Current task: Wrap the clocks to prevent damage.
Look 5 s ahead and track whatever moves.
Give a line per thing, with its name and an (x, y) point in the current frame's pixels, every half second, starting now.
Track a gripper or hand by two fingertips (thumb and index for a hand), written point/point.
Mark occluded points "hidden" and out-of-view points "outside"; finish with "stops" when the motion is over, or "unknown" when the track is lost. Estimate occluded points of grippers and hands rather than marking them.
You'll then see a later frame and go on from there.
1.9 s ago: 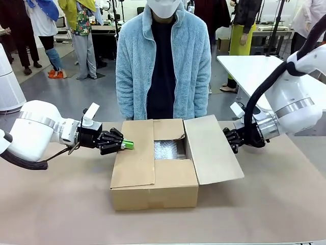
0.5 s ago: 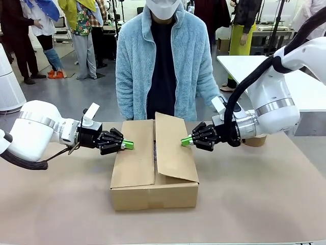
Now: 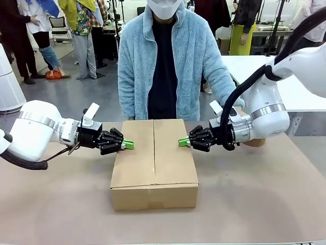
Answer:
brown packing tape roll: (254, 136) hidden hidden (161, 93) (152, 110) (153, 128) (152, 135) (152, 139) (152, 141) (152, 139) (150, 128)
hand on the left: (134, 125)/(132, 132) (145, 120)/(143, 128) (156, 95)/(157, 100) (155, 83)/(158, 89) (144, 95)/(147, 100) (147, 117)/(148, 126) (150, 154)/(148, 168) (150, 190)/(149, 201) (153, 194)/(150, 207) (172, 184)/(160, 199) (174, 181)/(159, 200)
hand on the right: (243, 125)/(252, 128) (237, 124)/(246, 127) (196, 97)/(198, 100) (162, 82)/(163, 87) (150, 93)/(156, 100) (151, 109)/(160, 118) (150, 118)/(161, 127) (151, 126)/(161, 136) (152, 128)/(162, 138) (151, 125)/(161, 136) (148, 111)/(157, 121)

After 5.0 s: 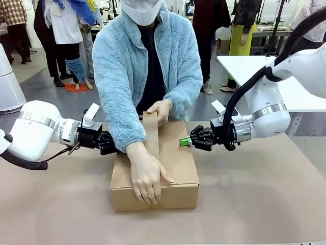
brown packing tape roll: (150, 128) (152, 119) (152, 114) (152, 111) (151, 113) (154, 120) (168, 119) (181, 118) (199, 120) (227, 127) (255, 135)
hand on the left: (174, 181)/(159, 200) (174, 180)/(159, 200) (174, 180)/(159, 200) (174, 179)/(160, 199) (173, 175)/(161, 194) (170, 163)/(164, 180) (162, 146)/(162, 159) (154, 128)/(160, 139) (145, 119)/(152, 128) (134, 121)/(136, 129) (122, 124)/(121, 131)
hand on the right: (148, 111)/(157, 121) (151, 101)/(156, 110) (150, 97)/(155, 104) (149, 95)/(156, 103) (150, 100)/(157, 109) (153, 110)/(159, 117) (166, 108)/(172, 114) (179, 106)/(185, 111) (188, 107)/(193, 113) (191, 114)/(195, 120) (194, 120)/(197, 127)
robot's left gripper: (134, 146)/(134, 146) (134, 146)/(134, 146) (134, 146)/(134, 146) (134, 146)/(134, 146) (134, 146)/(134, 146) (134, 146)/(134, 146) (134, 146)/(134, 146) (134, 146)/(134, 146) (134, 146)/(134, 146) (134, 146)/(134, 146) (123, 128)/(123, 128)
robot's right gripper: (180, 142)/(180, 142) (180, 142)/(180, 142) (180, 142)/(180, 142) (180, 142)/(180, 142) (180, 142)/(180, 142) (180, 142)/(180, 142) (180, 142)/(181, 142) (181, 142)/(181, 142) (181, 142)/(181, 142) (181, 142)/(181, 142) (191, 126)/(191, 126)

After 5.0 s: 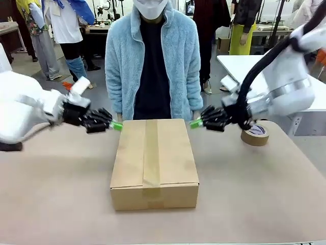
brown cardboard box: (154, 165) (154, 165) (154, 165) (152, 154) (149, 144) (162, 118) (210, 92) (241, 77) (263, 76) (277, 79) (284, 81)
hand on the left: (122, 124)/(121, 131) (119, 125)/(117, 132) (128, 106)/(126, 110) (129, 104)/(124, 112) (129, 103)/(122, 114) (134, 90)/(129, 105) (173, 77)/(177, 86) (209, 70)/(218, 77) (234, 73)/(244, 81) (253, 76)/(262, 85) (266, 81)/(275, 87)
hand on the right: (194, 120)/(197, 127) (190, 121)/(192, 128) (200, 106)/(205, 110) (190, 104)/(196, 113) (180, 102)/(187, 116) (177, 89)/(187, 100) (202, 72)/(212, 81) (212, 62)/(221, 69) (228, 62)/(237, 68) (243, 63)/(252, 69) (252, 66)/(261, 72)
robot's left gripper: (123, 128)/(123, 128) (79, 99)/(79, 99) (60, 100)/(60, 100) (60, 101)/(60, 101) (60, 101)/(60, 101) (60, 101)/(60, 101) (56, 100)/(60, 95) (54, 98)/(58, 91) (48, 101)/(56, 88) (47, 101)/(56, 89) (46, 96)/(55, 85)
robot's right gripper: (191, 126)/(191, 126) (224, 83)/(224, 84) (232, 89)/(232, 89) (230, 94)/(230, 94) (232, 93)/(232, 93) (231, 93)/(231, 93) (233, 89)/(234, 96) (233, 90)/(234, 100) (235, 86)/(237, 100) (236, 86)/(238, 101) (239, 82)/(239, 92)

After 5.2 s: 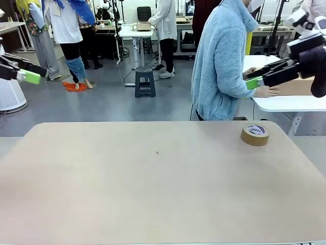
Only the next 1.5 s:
robot's left gripper: (40, 82)/(48, 75) (33, 88)/(37, 81) stops
robot's right gripper: (247, 80)/(246, 86) (262, 83)/(258, 89) stops

